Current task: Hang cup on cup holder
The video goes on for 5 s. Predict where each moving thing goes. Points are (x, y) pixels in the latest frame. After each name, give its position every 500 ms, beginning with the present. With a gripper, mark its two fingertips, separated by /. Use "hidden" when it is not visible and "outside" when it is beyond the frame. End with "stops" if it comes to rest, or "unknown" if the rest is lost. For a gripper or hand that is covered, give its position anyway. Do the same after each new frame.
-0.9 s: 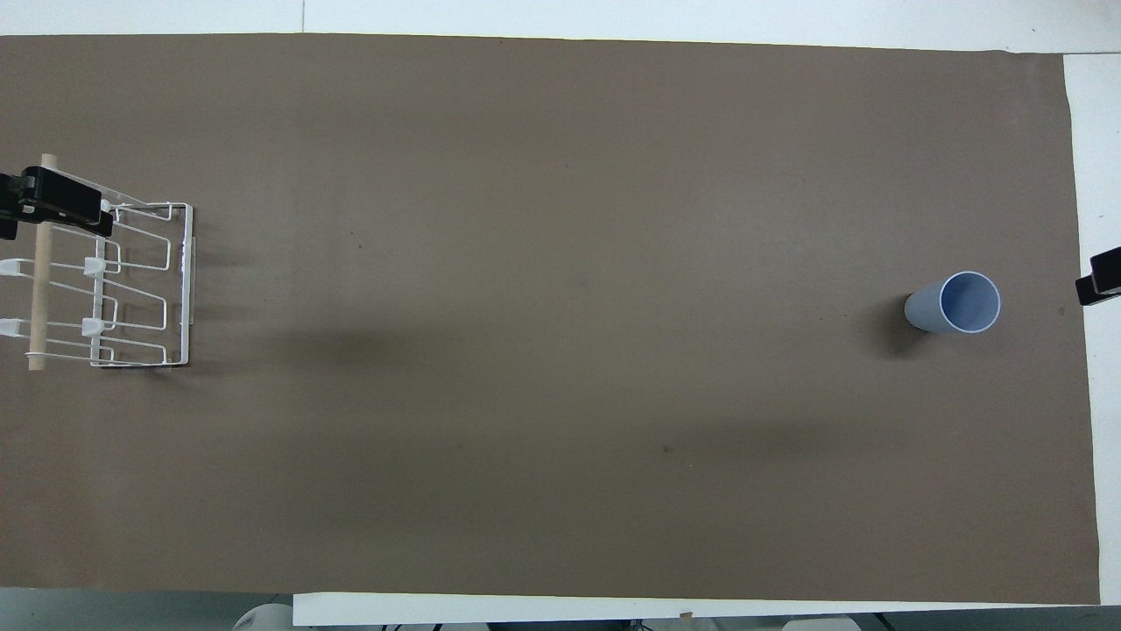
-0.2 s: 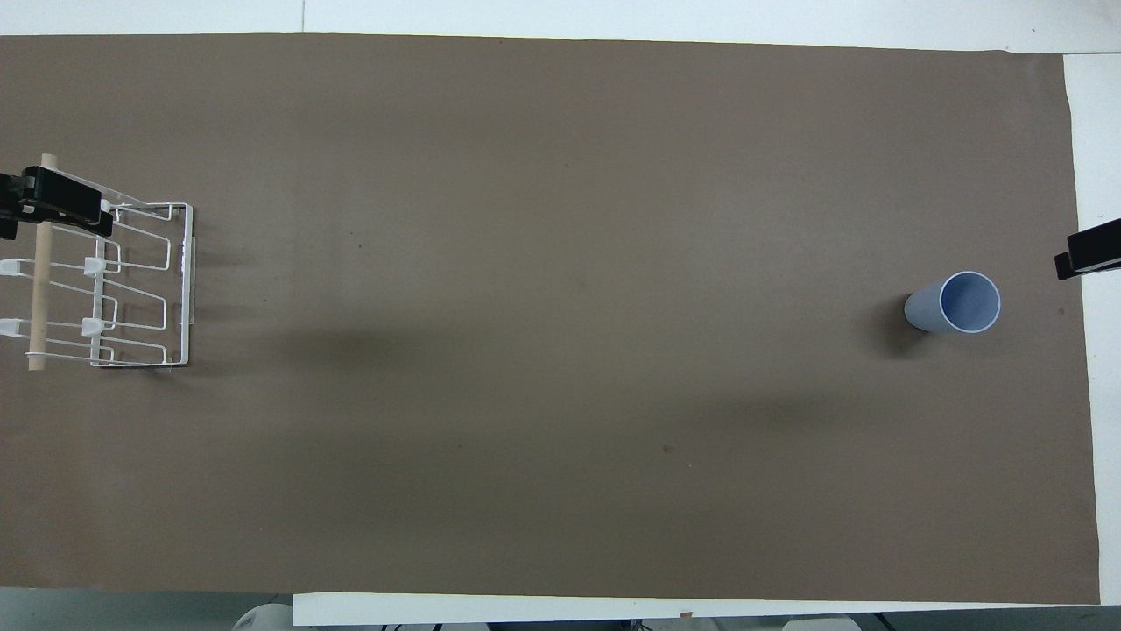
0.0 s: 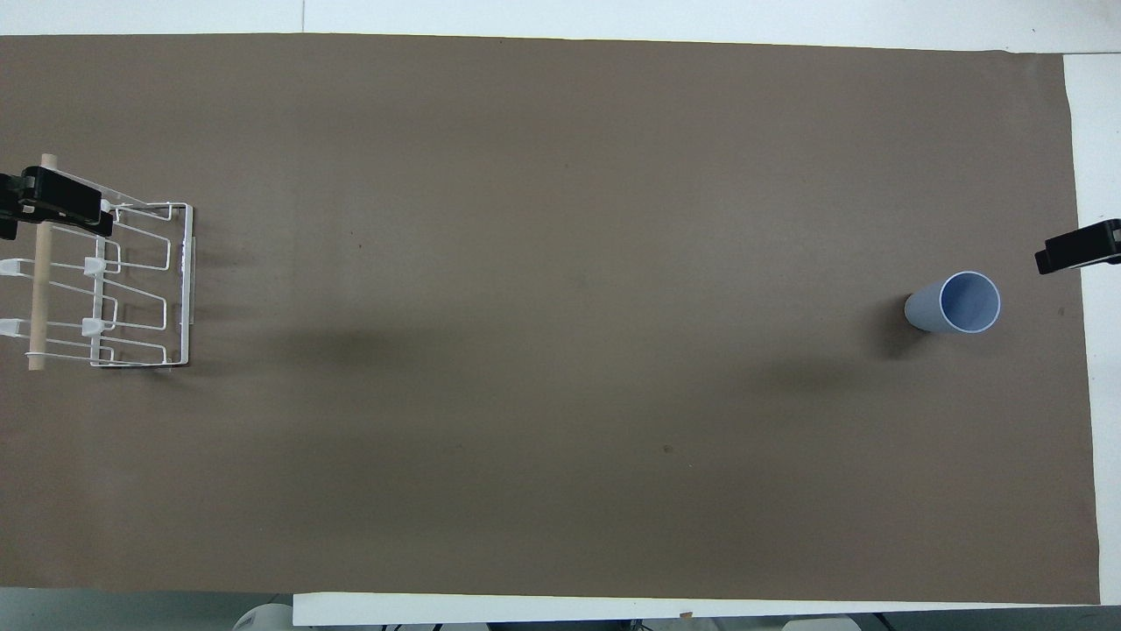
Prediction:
blue plastic cup: (953, 303) (953, 303) (953, 303) (947, 308) (930, 301) (721, 251) (516, 236) (426, 265) (420, 267) (380, 271) (311, 267)
robot's left gripper: (100, 224)/(11, 229) (100, 224)/(11, 229) (100, 225)/(11, 229) (105, 235)/(17, 239) (130, 225)/(46, 259) (267, 209)/(221, 289) (372, 199)/(360, 295) (415, 216)/(410, 306) (411, 235)/(409, 305) (399, 236)/(397, 304) (287, 230)/(281, 295)
robot's right gripper: outside/(1052, 261) (1065, 270)/(999, 286) (1003, 295)/(951, 308) (975, 304)/(965, 307) (961, 299)/(958, 300) (758, 262)/(756, 261) (537, 267)/(535, 264) (450, 295)/(447, 293) (451, 298)/(448, 295) (463, 297)/(448, 279) (675, 252)/(623, 206)

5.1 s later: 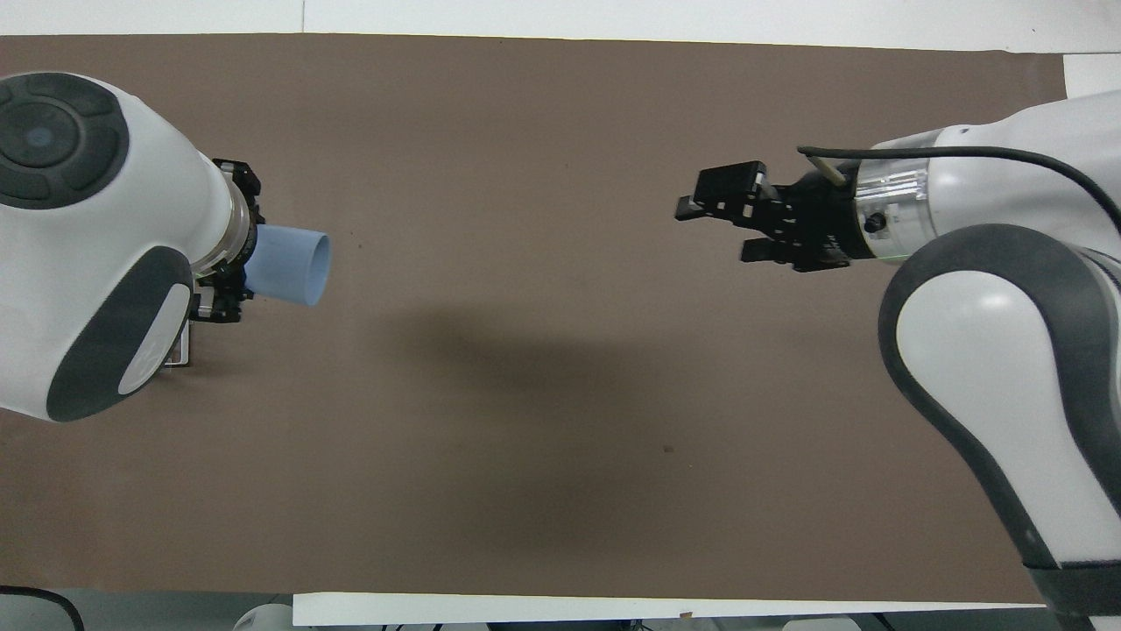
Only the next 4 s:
blue plastic cup: (282, 263) hidden (47, 174) (58, 184) (93, 200) (130, 213) stops
robot's left gripper: (245, 222)/(237, 287) (74, 167)/(49, 233) (46, 147)/(26, 208) (53, 154)/(39, 214) (83, 165)/(67, 226) (51, 138)/(36, 213) outside (95, 207)/(20, 260) (106, 254)/(8, 274)
robot's right gripper: (743, 251)/(683, 213) (1075, 274)/(977, 248) outside/(1048, 292) stops

